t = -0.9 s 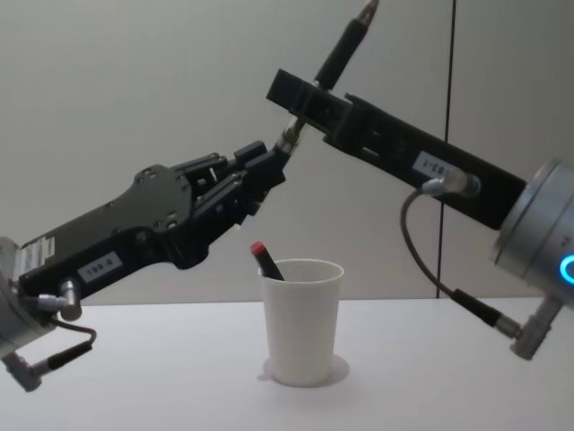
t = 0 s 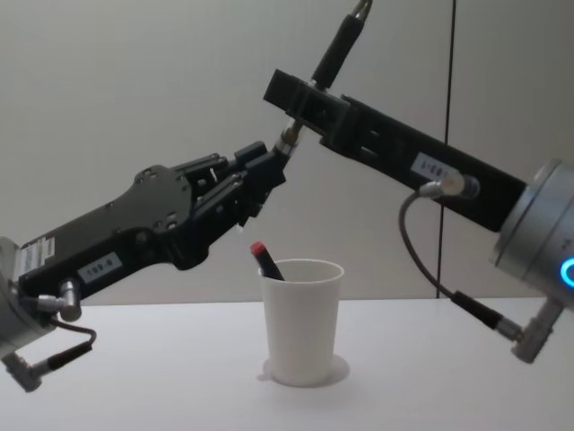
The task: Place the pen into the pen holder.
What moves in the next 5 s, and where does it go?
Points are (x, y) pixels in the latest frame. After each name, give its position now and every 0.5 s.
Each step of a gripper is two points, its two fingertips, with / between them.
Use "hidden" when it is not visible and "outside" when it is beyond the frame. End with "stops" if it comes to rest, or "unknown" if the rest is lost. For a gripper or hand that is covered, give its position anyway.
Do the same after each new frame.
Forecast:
black ballpoint pen: (306, 110) (306, 111) (307, 107) (316, 111) (337, 116) (365, 119) (393, 119) (377, 132) (342, 157) (326, 172) (324, 222)
left gripper: (263, 150)/(279, 168) (263, 145)/(289, 172) (257, 142)/(298, 179) stops
right gripper: (270, 84)/(284, 89) (270, 86)/(284, 90) (272, 82)/(286, 87) (280, 91)/(295, 94) (302, 105)/(318, 105) (335, 114)/(352, 114) (368, 117)/(385, 115) (353, 131)/(370, 129) (319, 156)/(335, 154) (304, 171)/(320, 168) (291, 179)/(316, 172)

